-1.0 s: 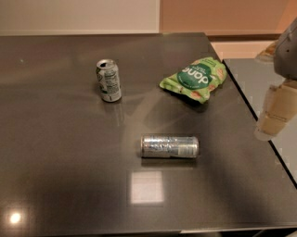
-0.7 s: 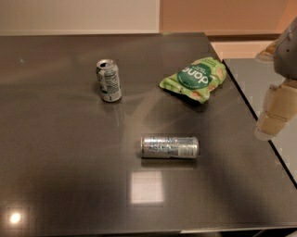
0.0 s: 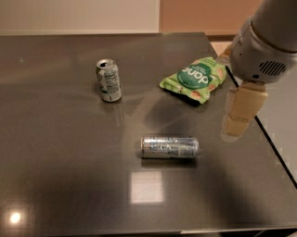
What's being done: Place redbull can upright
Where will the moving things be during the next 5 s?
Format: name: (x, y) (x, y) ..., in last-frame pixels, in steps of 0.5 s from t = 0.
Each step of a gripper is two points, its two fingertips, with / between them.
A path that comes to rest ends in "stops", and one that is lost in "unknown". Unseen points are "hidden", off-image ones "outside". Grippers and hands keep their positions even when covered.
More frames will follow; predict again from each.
slim silver Red Bull can: (170, 147) (170, 147) (170, 147) (170, 147) (170, 147) (170, 147) (170, 147) (172, 143) (172, 132) (160, 114) (144, 100)
robot gripper: (229, 138)/(218, 61) (201, 146)/(189, 69) (183, 158)/(173, 81) (169, 172)/(163, 95) (161, 182)/(158, 105) (157, 180)/(155, 117) (155, 162)/(155, 138) (156, 155)/(157, 133) (157, 140)/(157, 120) (147, 117)/(147, 99) (132, 100)/(133, 82)

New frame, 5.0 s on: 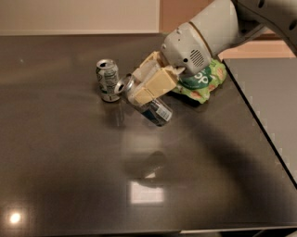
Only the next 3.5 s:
slim silver Red Bull can: (144, 100) (140, 101) (142, 107) (145, 110) (149, 116) (152, 121) (152, 121) (153, 125)
robot gripper: (132, 100)/(133, 82) (133, 99)/(133, 79) (139, 105)/(138, 85) (143, 108)/(142, 87) (148, 114)/(147, 94) (152, 119)/(151, 100) (152, 119)/(150, 101) (160, 133)/(150, 92)

